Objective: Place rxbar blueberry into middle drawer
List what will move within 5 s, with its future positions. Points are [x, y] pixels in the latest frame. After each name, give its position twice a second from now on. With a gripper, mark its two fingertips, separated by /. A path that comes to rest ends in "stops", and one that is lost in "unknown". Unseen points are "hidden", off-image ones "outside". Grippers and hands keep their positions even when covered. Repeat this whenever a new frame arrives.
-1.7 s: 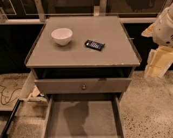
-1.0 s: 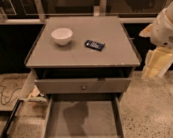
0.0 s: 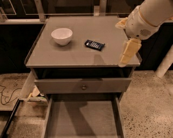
dark blue rxbar snack bar: [95, 45] [95, 45] [95, 45] [95, 45] [95, 45] [95, 45] [95, 45] [95, 45] [95, 45] [93, 46] [91, 48]
robot gripper with yellow fingers: [121, 66]/[115, 26] [119, 62]/[114, 26] [114, 59]/[111, 27] [109, 57]/[108, 28] [105, 56]/[106, 31] [101, 56]/[104, 33] [96, 57]/[103, 35] [95, 58]/[102, 36] [94, 56]/[100, 38] [94, 55]/[97, 42] [94, 54]/[96, 44]

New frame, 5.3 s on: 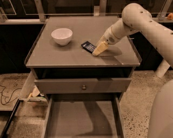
robot gripper with yellow fingers: [94, 54]/[96, 45] [94, 54]/[96, 45] [94, 54]/[96, 45] [92, 55]/[97, 40] [91, 55]/[99, 36] [90, 55]/[100, 33] [90, 56]/[100, 35] [90, 57]/[100, 40] [89, 56]/[99, 40] [89, 55]/[98, 41] [89, 54]/[97, 42]

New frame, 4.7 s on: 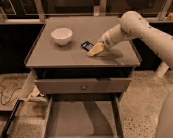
dark blue rxbar snack bar: [91, 48] [90, 48] [90, 48] [90, 48] [90, 49] [90, 48] [90, 45] [96, 46] [104, 53] [104, 69] [105, 85]
robot gripper with yellow fingers: [89, 55]/[98, 41] [89, 54]/[96, 42] [89, 53]/[94, 43] [89, 52]/[94, 44] [89, 52]/[93, 45] [89, 52]/[93, 44] [90, 49]/[94, 41] [96, 50]/[100, 42] [104, 58]/[108, 48] [104, 75]/[108, 65] [103, 91]/[108, 81]

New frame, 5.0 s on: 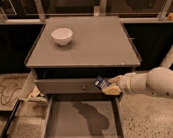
dark blue rxbar snack bar: [105, 85] [103, 90] [102, 95] [102, 101] [102, 101] [99, 103] [95, 106] [94, 109] [92, 111] [89, 113] [89, 114]
robot gripper with yellow fingers: [103, 91]/[108, 81] [102, 96]/[107, 87] [101, 102]/[106, 92] [101, 108]/[105, 97] [101, 108]/[105, 98] [98, 109]/[101, 99] [95, 112]/[98, 103] [93, 114]/[96, 106] [91, 117]/[94, 108] [89, 119]/[91, 110] [88, 119]/[90, 110]

